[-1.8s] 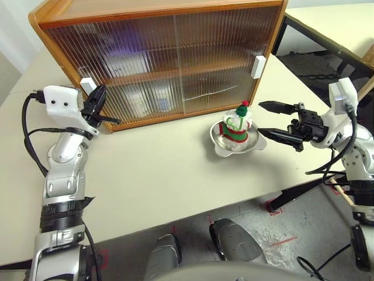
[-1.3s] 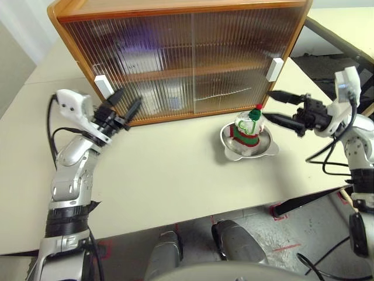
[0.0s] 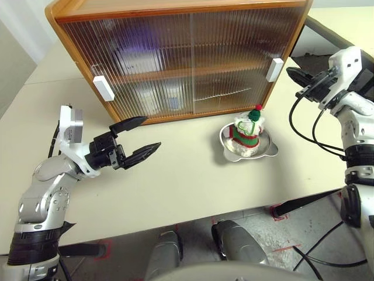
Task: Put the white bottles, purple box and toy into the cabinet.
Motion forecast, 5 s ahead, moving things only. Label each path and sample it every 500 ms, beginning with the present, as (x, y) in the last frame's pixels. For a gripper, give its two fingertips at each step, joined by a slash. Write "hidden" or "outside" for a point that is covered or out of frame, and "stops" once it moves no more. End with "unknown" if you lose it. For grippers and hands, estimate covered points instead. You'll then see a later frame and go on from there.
ribbed glass sliding door with white handle: (237, 59) (235, 59) (227, 60) (202, 61) (175, 63) (158, 64) (151, 64) (154, 66) (150, 66) stops
left gripper: (148, 118)/(161, 142) (147, 119)/(161, 144) (147, 121)/(161, 145) (146, 122)/(160, 146) (145, 120)/(159, 144) (144, 119)/(158, 143) (143, 119)/(158, 142) (144, 120)/(158, 144) (146, 118)/(159, 143) (156, 127)/(165, 155) (161, 128)/(169, 157)
right gripper: (286, 68)/(288, 71) (281, 69)/(281, 72) (271, 69)/(270, 72) (249, 67)/(249, 70) (224, 69)/(224, 72) (206, 69)/(206, 72) (200, 70)/(200, 73) (264, 84)/(259, 102) (262, 127)/(259, 142) (258, 135)/(250, 149) (253, 132)/(243, 143)

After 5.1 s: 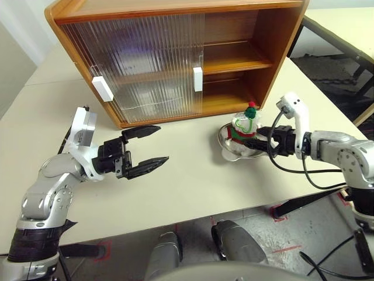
ribbed glass sliding door with white handle: (149, 66) (147, 67) (147, 67) (147, 67) (146, 67) (147, 66) (144, 66) (141, 67) stops
white plush toy in green sweater and hat: (243, 131) (237, 129) (237, 131) (246, 94) (248, 58) (248, 41) (245, 37) (243, 37) (243, 36) (241, 35) (238, 38)
steel bowl with ear tabs: (245, 140) (241, 139) (241, 139) (242, 138) (241, 138) (241, 138) (239, 137) stops
right gripper: (252, 131)/(242, 141) (237, 127)/(229, 136) (239, 129)/(237, 133) (250, 94)/(248, 97) (252, 59)/(251, 61) (251, 40)/(250, 43) (247, 37)/(246, 40) (245, 37)/(243, 40) (245, 38)/(243, 41) (245, 36)/(243, 40) (246, 36)/(238, 41)

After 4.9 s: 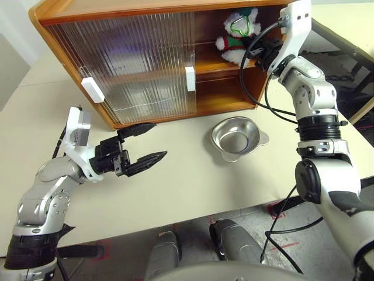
ribbed glass sliding door with white handle: (140, 67) (141, 66) (143, 66) (145, 66) (146, 66) (146, 66) (147, 65) (153, 65) stops
white plush toy in green sweater and hat: (238, 37) (237, 38) (240, 44) (242, 47) (243, 47) (244, 47) (245, 44) (249, 45) (251, 45) stops
steel bowl with ear tabs: (237, 138) (236, 136) (238, 137) (239, 137) (239, 136) (240, 136) (241, 136) (244, 137) stops
right gripper: (245, 36)/(240, 40) (250, 33)/(230, 44) (251, 23)/(229, 34) (251, 37)/(235, 48) (253, 66)/(247, 72) (249, 67)/(247, 69) (243, 55)/(242, 57) (260, 72)/(254, 81) (279, 111)/(281, 120) (278, 132)/(288, 141) (269, 137)/(280, 146)

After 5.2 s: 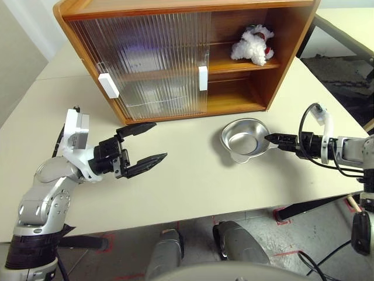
ribbed glass sliding door with white handle: (154, 64) (155, 64) (155, 64) (154, 65) (152, 65) (150, 65) (150, 66) (150, 66) (148, 66) stops
white plush toy in green sweater and hat: (253, 45) (254, 45) (253, 46) (252, 45) (250, 45) (247, 45) (246, 46) (246, 46) (244, 46) stops
steel bowl with ear tabs: (247, 139) (243, 136) (241, 127) (237, 112) (233, 98) (231, 89) (229, 84) stops
left gripper: (157, 124)/(168, 153) (156, 123)/(167, 152) (156, 120)/(168, 150) (157, 118)/(169, 148) (159, 116)/(170, 146) (161, 113)/(173, 143) (162, 112)/(174, 141) (161, 113)/(173, 142) (159, 115)/(171, 144) (155, 116)/(167, 146) (146, 118)/(159, 147)
right gripper: (264, 138)/(277, 146) (266, 134)/(269, 138) (263, 125)/(265, 127) (256, 112)/(258, 115) (250, 100)/(251, 103) (245, 92)/(247, 95) (243, 87)/(244, 90) (240, 83)/(245, 93) (241, 86)/(245, 96) (236, 93)/(237, 98) (201, 95)/(203, 98)

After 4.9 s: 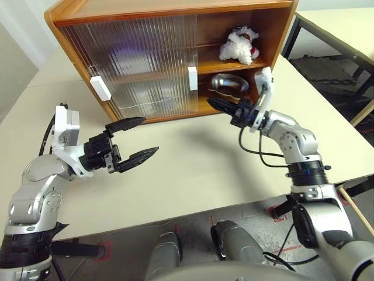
ribbed glass sliding door with white handle: (145, 67) (150, 65) (158, 64) (192, 62) (226, 61) (233, 60) (235, 60) (233, 61) (239, 61) (248, 63) (249, 64)
white plush toy in green sweater and hat: (240, 46) (247, 45) (253, 46) (248, 46) (242, 47) (241, 46) (243, 47) (242, 47) (248, 48) (257, 50) (257, 51)
steel bowl with ear tabs: (228, 85) (235, 85) (240, 85) (236, 85) (231, 85) (230, 84) (231, 85) (230, 85) (235, 86) (243, 88) (244, 89)
left gripper: (146, 118)/(159, 147) (146, 118)/(159, 146) (147, 119)/(160, 147) (147, 118)/(160, 146) (147, 117)/(160, 145) (147, 118)/(160, 146) (119, 123)/(137, 143) (49, 140)/(80, 141) (32, 147)/(66, 144) (28, 151)/(63, 147) (30, 148)/(64, 144)
right gripper: (207, 100)/(208, 102) (179, 79)/(181, 81) (191, 74)/(192, 77) (221, 71)/(222, 73) (251, 67)/(252, 70) (255, 66)/(255, 69) (269, 88)/(264, 96) (299, 98)/(286, 104) (301, 107)/(287, 111) (305, 110)/(289, 114) (307, 110)/(290, 114)

